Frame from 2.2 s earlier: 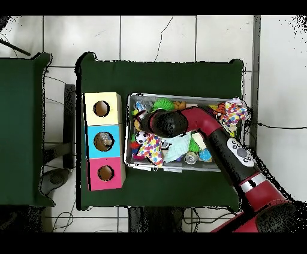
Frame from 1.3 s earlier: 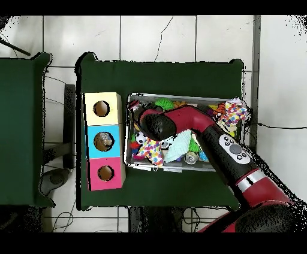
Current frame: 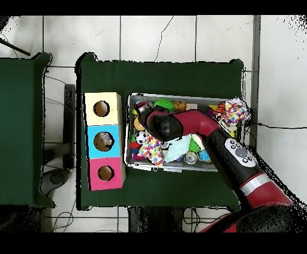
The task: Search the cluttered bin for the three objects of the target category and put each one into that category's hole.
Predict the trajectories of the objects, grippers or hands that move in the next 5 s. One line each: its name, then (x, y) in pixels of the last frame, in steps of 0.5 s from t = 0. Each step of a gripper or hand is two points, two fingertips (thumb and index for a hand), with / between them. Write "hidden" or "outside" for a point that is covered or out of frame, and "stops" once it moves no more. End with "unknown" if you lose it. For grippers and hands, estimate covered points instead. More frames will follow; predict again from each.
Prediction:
gripper: (138, 114)/(134, 107) (138, 115)/(134, 108) (141, 115)/(138, 107) (143, 112)/(139, 105) (143, 112)/(139, 104) (141, 113)/(138, 105) (139, 115)/(136, 107) (140, 114)/(137, 106) (144, 116)/(141, 108) stops

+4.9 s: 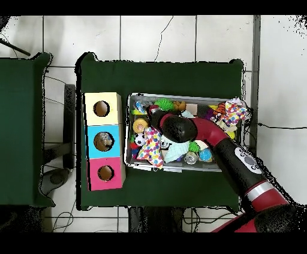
clear plastic bottle: (142, 108) (141, 108) (141, 108) (142, 107) (143, 107) (144, 107) (145, 108) (154, 111) (155, 114) (152, 116) (146, 113)
green bowl: hidden (54, 16) (0, 86) hidden hidden hidden hidden hidden hidden hidden hidden
gripper: (143, 117)/(141, 109) (140, 118)/(138, 110) (138, 119)/(137, 111) (138, 116)/(137, 112) (138, 114)/(138, 113) (138, 115)/(138, 113) (142, 115)/(142, 114) (146, 113)/(146, 113) (144, 115)/(144, 115) (142, 120)/(142, 120) (141, 126)/(141, 126)

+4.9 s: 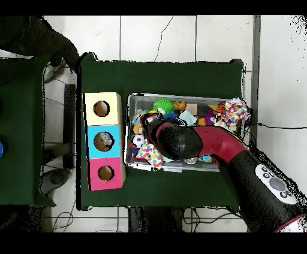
clear plastic bottle: (146, 115) (144, 103) stops
green bowl: hidden (0, 119) (2, 124) (2, 124) (2, 124) (2, 124) hidden hidden (0, 99) stops
human hand: outside (0, 109)/(4, 115) outside outside outside outside (0, 114)/(2, 121) (0, 166)/(1, 172) (0, 193)/(0, 198) outside outside
gripper: (142, 123)/(142, 123) (140, 130)/(140, 130) (136, 133)/(136, 133) (137, 136)/(137, 136) (137, 140)/(137, 140) (134, 136)/(134, 136) (134, 124)/(134, 124) (135, 120)/(135, 120) stops

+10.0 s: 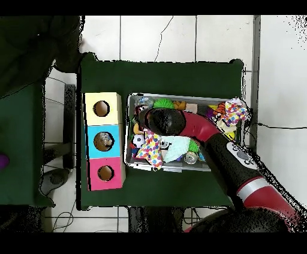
gripper: (135, 116)/(135, 116) (137, 114)/(137, 114) (139, 118)/(137, 109) (138, 118)/(137, 109) (138, 119)/(136, 109) (136, 115)/(135, 106) (137, 112)/(136, 103) (139, 110)/(139, 105) (141, 107)/(141, 107) stops

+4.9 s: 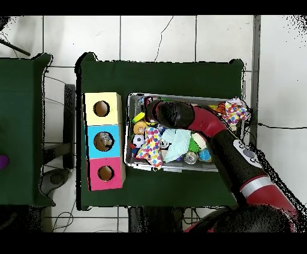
gripper: (141, 107)/(141, 107) (141, 107)/(141, 107) (140, 108)/(140, 108) (139, 108)/(139, 108) (138, 108)/(138, 108) (137, 108)/(137, 108) (137, 108)/(137, 108) (137, 108)/(137, 108) (138, 113)/(137, 103) (138, 113)/(136, 103) (140, 109)/(139, 99)

